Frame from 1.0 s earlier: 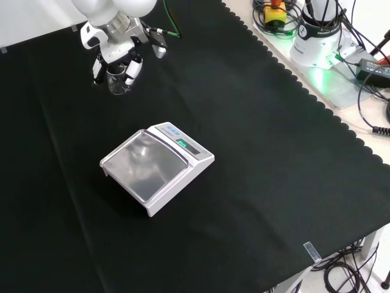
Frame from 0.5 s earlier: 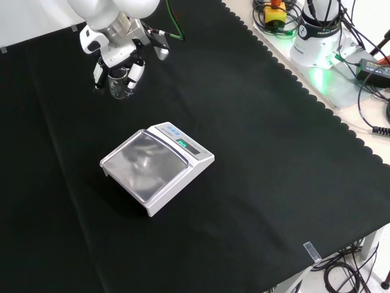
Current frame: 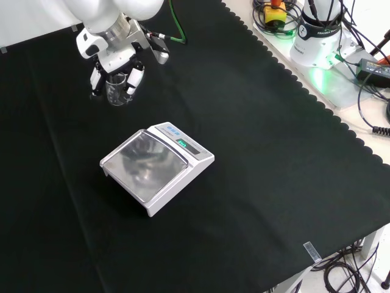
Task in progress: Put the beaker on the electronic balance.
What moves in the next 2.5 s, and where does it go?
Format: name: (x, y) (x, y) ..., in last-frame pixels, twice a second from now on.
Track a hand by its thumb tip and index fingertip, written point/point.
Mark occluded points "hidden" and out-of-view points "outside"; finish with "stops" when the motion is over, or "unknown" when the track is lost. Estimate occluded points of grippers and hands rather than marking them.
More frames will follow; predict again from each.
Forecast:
clear glass beaker: (118, 89) (125, 109) (133, 129) (145, 142) (150, 145) (151, 145)
white robot hand: (127, 97)/(97, 94) (135, 118)/(105, 118) (143, 139)/(114, 141) (155, 149)/(125, 157) (165, 152)/(127, 160) (171, 148)/(124, 157)

